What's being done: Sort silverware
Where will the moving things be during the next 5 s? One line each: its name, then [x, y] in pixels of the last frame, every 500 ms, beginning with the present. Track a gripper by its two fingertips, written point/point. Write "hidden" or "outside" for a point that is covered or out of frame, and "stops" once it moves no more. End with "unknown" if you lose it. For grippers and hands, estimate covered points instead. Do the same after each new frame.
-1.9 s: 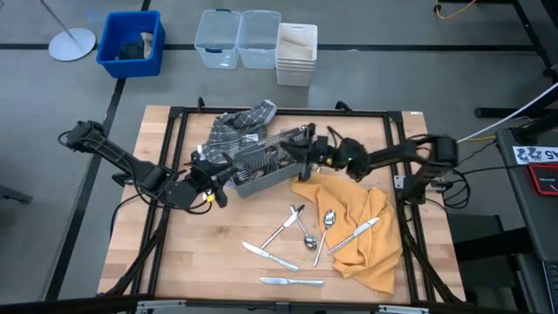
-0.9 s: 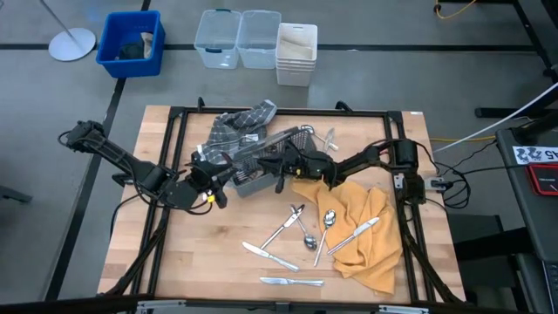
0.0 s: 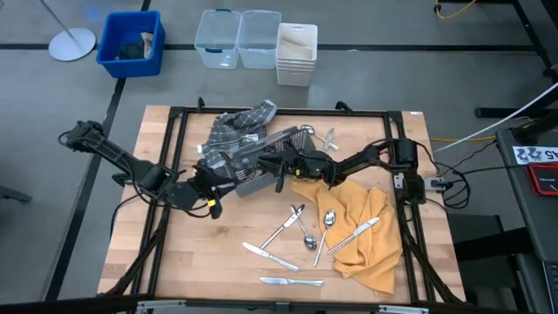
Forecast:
robot's left gripper: [234, 182]/[236, 187] [201, 193]/[203, 198] [193, 191]/[195, 195] [197, 193]/[199, 198] [200, 190]/[202, 194] [199, 190]/[201, 194] [200, 191]/[201, 195] [201, 194]/[201, 194] [200, 192]/[201, 192] [201, 208]/[201, 208] [236, 219]/[236, 219]
robot's right gripper: [257, 162]/[258, 158] [259, 157]/[260, 153] [261, 156]/[262, 152] [263, 160]/[263, 156] [263, 161]/[263, 156] [263, 161]/[263, 156] [263, 161]/[263, 156] [263, 161]/[263, 156] [270, 161]/[270, 156] [287, 147]/[288, 142] [310, 129]/[312, 125]

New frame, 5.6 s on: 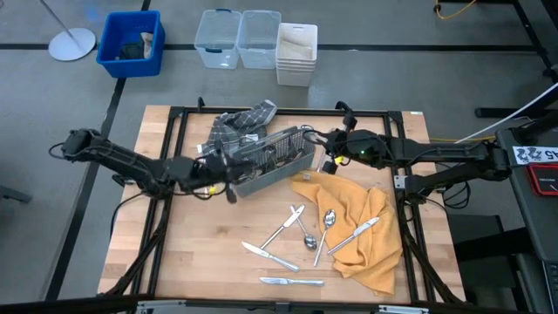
robot's left gripper: [255, 162]/[255, 162] [265, 149]/[265, 149] [268, 156]/[269, 157] [267, 155]/[270, 161] [265, 160]/[268, 165] [262, 165]/[263, 172] [261, 167]/[263, 173] stops
robot's right gripper: [317, 139]/[319, 135] [319, 142]/[321, 138] [322, 144]/[323, 140] [328, 149]/[331, 145] [334, 141]/[338, 139] [328, 141]/[331, 141] [324, 148]/[327, 149] [325, 149]/[329, 150] [327, 148]/[330, 149] [326, 149]/[330, 150] [322, 149]/[325, 150]

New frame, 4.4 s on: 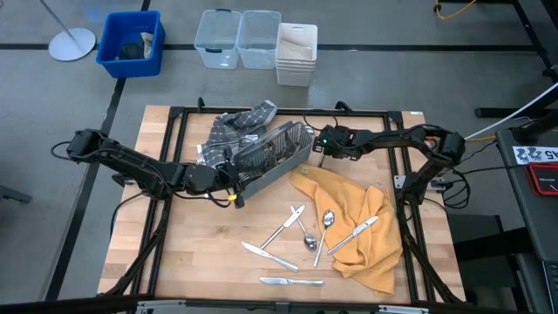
robot's left gripper: [260, 170]/[261, 176] [259, 170]/[261, 176] [259, 170]/[261, 176] [259, 170]/[261, 176] [259, 170]/[261, 176] [259, 170]/[261, 176] [259, 170]/[261, 176] [259, 170]/[261, 176] [259, 170]/[261, 176] [253, 165]/[254, 171] [246, 164]/[247, 170]
robot's right gripper: [327, 149]/[330, 150] [322, 148]/[325, 149] [322, 148]/[325, 149] [316, 144]/[319, 145] [317, 145]/[320, 146] [318, 145]/[321, 145] [318, 146]/[321, 146] [319, 144]/[322, 144] [321, 143]/[324, 144] [320, 145]/[323, 146] [319, 148]/[322, 149]

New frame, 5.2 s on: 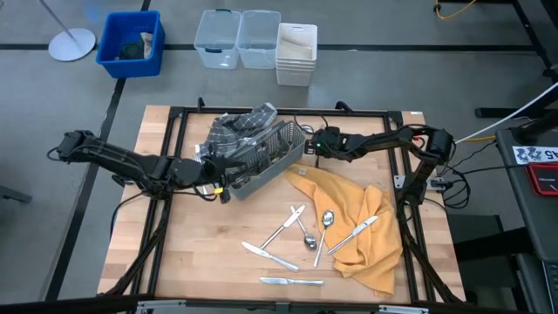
silver table knife: [319, 147] [323, 147] [326, 147] [327, 147] [328, 147] [328, 147] [328, 146] [329, 146] [320, 135] [311, 125] [303, 114]
robot's right gripper: [318, 148]/[321, 148] [325, 152]/[328, 152] [326, 153]/[330, 153] [327, 154]/[329, 154] [326, 156]/[330, 155] [326, 155]/[328, 155] [326, 152]/[328, 152] [326, 144]/[328, 143] [329, 130]/[331, 130] [315, 115]/[316, 115] [300, 118]/[301, 116]

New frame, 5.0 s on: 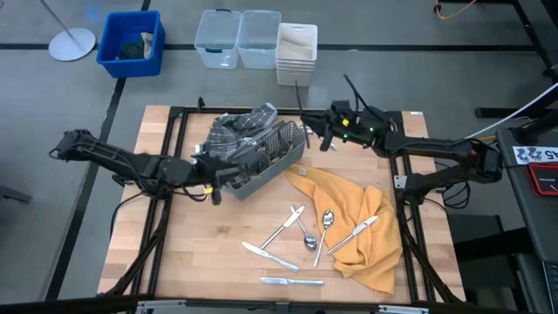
silver table knife: [303, 114] [283, 138] [256, 151] [236, 161] [230, 166] [224, 171] [227, 173] [228, 174] [230, 171] stops
robot's left gripper: [240, 166]/[241, 173] [235, 172]/[236, 179] [235, 172]/[236, 179] [227, 166]/[228, 172] [219, 162]/[220, 168] [219, 163]/[220, 169] [220, 163]/[220, 169] [220, 163]/[220, 169] [225, 166]/[226, 172] [215, 159]/[216, 165] [197, 173]/[200, 177]
robot's right gripper: [300, 118]/[301, 116] [283, 142]/[283, 140] [255, 163]/[255, 160] [233, 171]/[233, 169] [229, 178]/[229, 175] [228, 177]/[228, 174] [229, 173]/[229, 170] [229, 175]/[229, 169] [229, 173]/[230, 166] [237, 162]/[239, 155] [268, 157]/[270, 151]

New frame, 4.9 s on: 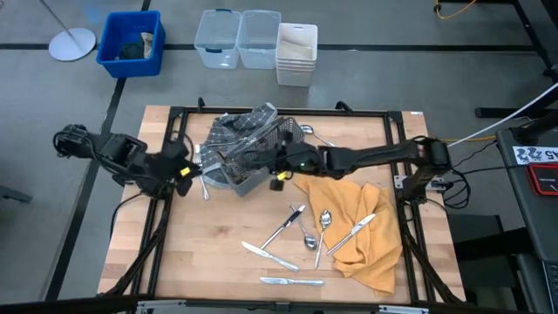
silver fork: [202, 173] [202, 173] [202, 173] [202, 173] [201, 173] [201, 173] [200, 172] [200, 169] [204, 158] [214, 139] [232, 138]
robot's left gripper: [201, 168]/[203, 173] [196, 182]/[200, 185] [199, 188]/[205, 189] [201, 183]/[206, 184] [198, 183]/[204, 183] [200, 183]/[202, 184] [198, 183]/[198, 184] [202, 182]/[202, 182] [205, 168]/[206, 168] [215, 151]/[216, 151] [232, 149]/[232, 149]
robot's right gripper: [259, 159]/[261, 152] [306, 144]/[307, 137] [330, 130]/[332, 124] [343, 130]/[345, 125] [342, 131]/[344, 126] [342, 131]/[344, 126] [342, 131]/[344, 126] [342, 131]/[344, 126] [342, 131]/[344, 126] [342, 131]/[344, 126] [332, 132]/[333, 127]

